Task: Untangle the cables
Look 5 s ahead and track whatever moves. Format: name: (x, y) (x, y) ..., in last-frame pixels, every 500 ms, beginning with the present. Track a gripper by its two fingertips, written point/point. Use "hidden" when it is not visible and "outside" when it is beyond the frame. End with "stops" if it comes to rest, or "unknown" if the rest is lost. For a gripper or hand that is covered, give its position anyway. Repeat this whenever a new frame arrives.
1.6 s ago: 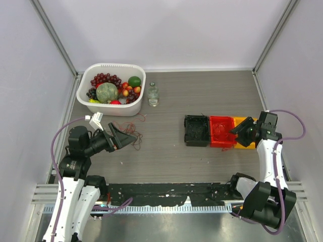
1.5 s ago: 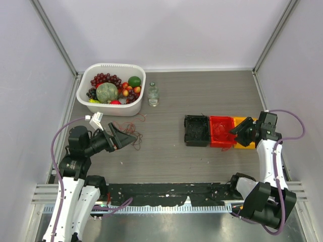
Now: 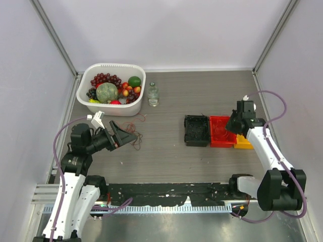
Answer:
red cable: (130, 128) (130, 128) (130, 128) (129, 129) (120, 133) (111, 136) (125, 133) (133, 134) (135, 138) (135, 139) (132, 138)
black cable: (129, 131) (129, 131) (129, 131) (128, 131) (119, 128) (107, 121) (115, 113) (121, 112) stops
brown cable: (134, 138) (134, 138) (134, 138) (133, 139) (127, 144) (119, 146) (129, 140) (134, 140) (134, 144) (132, 144) (129, 141)
robot's left gripper: (127, 141)/(136, 136) (121, 145)/(131, 135) (119, 145)/(127, 136) (128, 138)/(128, 138) (129, 130)/(129, 130) (96, 83)/(97, 83) (93, 68)/(93, 68) (115, 77)/(115, 77) stops
robot's right gripper: (227, 128)/(227, 128) (218, 115)/(230, 119) (151, 133)/(159, 131) (148, 134)/(157, 132) (128, 134)/(138, 131) (134, 135)/(140, 134) (145, 128)/(155, 127) (149, 118)/(159, 112) (127, 132)/(134, 126) (127, 138)/(134, 132) (124, 139)/(130, 134)

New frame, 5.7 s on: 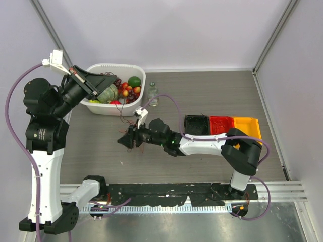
red cable: (134, 138) (152, 136) (157, 133) (164, 132) (162, 135) (165, 130) stops
black cable: (123, 113) (87, 64) (108, 87) (133, 101) (143, 126) (134, 125) (141, 136) (142, 126) (151, 131) hidden hidden
brown cable: (131, 141) (152, 144) (155, 140) (163, 141) stops
robot's left gripper: (115, 76)/(115, 76) (68, 31)/(68, 31) (74, 43)/(75, 43) (126, 89)/(126, 89) (134, 106)/(134, 106) (135, 104)/(135, 104) (134, 102)/(134, 102) (134, 100)/(134, 100) (126, 111)/(133, 109) (126, 116)/(134, 115) (125, 119)/(134, 118)
robot's right gripper: (118, 141)/(123, 136) (144, 140)/(144, 140) (145, 137)/(156, 133) (152, 114)/(164, 104) (139, 111)/(144, 98) (126, 127)/(130, 114) (122, 125)/(128, 117) (127, 117)/(127, 117) (185, 82)/(185, 82) (267, 75)/(267, 75) (261, 92)/(261, 92)

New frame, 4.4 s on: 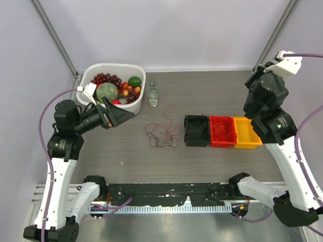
black cable: hidden hidden (243, 127) (244, 132) (245, 134) (245, 135) (246, 134) (248, 134) stops
robot's left gripper: (125, 116)/(134, 114) (125, 119)/(134, 118) (126, 119)/(134, 118) (127, 121)/(135, 119) (128, 127)/(137, 124) (129, 129)/(137, 125) (129, 131)/(138, 127) (133, 134)/(141, 130) (134, 135)/(143, 128) stops
robot's right gripper: (260, 69)/(260, 69) (258, 94)/(258, 94) (258, 91)/(258, 91) (254, 109)/(254, 109) (245, 132)/(245, 132) (240, 121)/(254, 130) (244, 113)/(257, 122) (261, 121)/(272, 134) (263, 125)/(268, 138) (260, 131)/(260, 132) (272, 121)/(272, 121)

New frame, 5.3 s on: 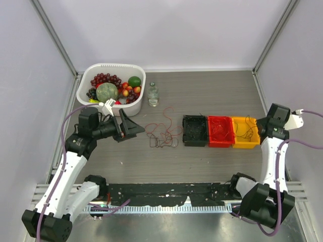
brown cable: (163, 141) (163, 141) (163, 141) (163, 141) (163, 141) (156, 140) (140, 136) (132, 130) (132, 130) (133, 134) (134, 137)
robot's left gripper: (136, 135)/(144, 129) (135, 137)/(143, 132) (136, 140)/(145, 133) (142, 143)/(150, 140) (146, 140)/(155, 138) (148, 137)/(149, 137) (134, 120)/(135, 120) (119, 110)/(119, 110) (127, 113)/(128, 113) (130, 116)/(130, 116) (130, 117)/(131, 117)
robot's right gripper: (261, 125)/(261, 125) (254, 137)/(254, 137) (255, 120)/(261, 128) (189, 109)/(197, 110) (174, 119)/(182, 118) (173, 121)/(181, 119) (148, 136)/(155, 134) (153, 128)/(164, 124) (141, 134)/(148, 121) (129, 127)/(135, 120) (130, 128)/(136, 123)

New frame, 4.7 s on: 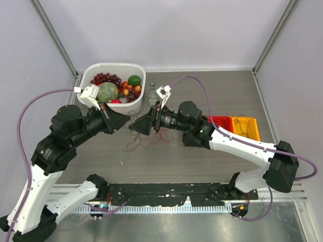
brown cable: (136, 134) (132, 140) (129, 143) (130, 136) (127, 134) (120, 130) (111, 134) (129, 141) (143, 148) (144, 155) (142, 155)
robot's left gripper: (130, 117)/(130, 117) (130, 117)/(131, 117) (125, 117)/(126, 117) (122, 116)/(122, 116) (122, 116)/(122, 116) (99, 110)/(99, 110) (58, 116)/(58, 116) (105, 121)/(106, 121) (139, 151)/(140, 151) (129, 149)/(142, 146) (101, 136)/(113, 132)
robot's right gripper: (129, 127)/(135, 121) (130, 129)/(136, 125) (131, 135)/(136, 131) (137, 136)/(144, 128) (131, 151)/(137, 143) (141, 141)/(141, 141) (147, 141)/(147, 141) (146, 145)/(146, 145) (152, 152)/(152, 152) (148, 155)/(154, 152) (138, 154)/(146, 148)

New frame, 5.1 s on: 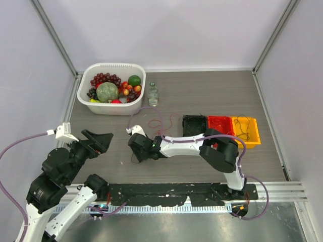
red cable: (163, 129) (163, 129) (163, 129) (163, 129) (163, 129) (163, 129) (163, 129) (156, 136) (144, 146) (139, 147) (137, 144)
brown cable: (141, 155) (174, 113) (226, 122) (242, 132) stops
robot's left gripper: (100, 137)/(112, 133) (101, 137)/(114, 132) (102, 136)/(115, 132) (115, 139)/(128, 136) (127, 142)/(141, 139) (121, 142)/(134, 138) (125, 144)/(137, 140) (115, 137)/(127, 135) (110, 127)/(124, 130) (138, 134)/(147, 140) (146, 137)/(146, 137)
robot's right gripper: (140, 155)/(147, 150) (160, 129)/(160, 129) (249, 109)/(249, 109) (243, 125)/(251, 131) (212, 100)/(225, 105) (160, 136)/(166, 132) (168, 135)/(174, 131) (153, 129)/(153, 129) (140, 129)/(140, 129) (135, 132)/(135, 132) (134, 127)/(134, 127)

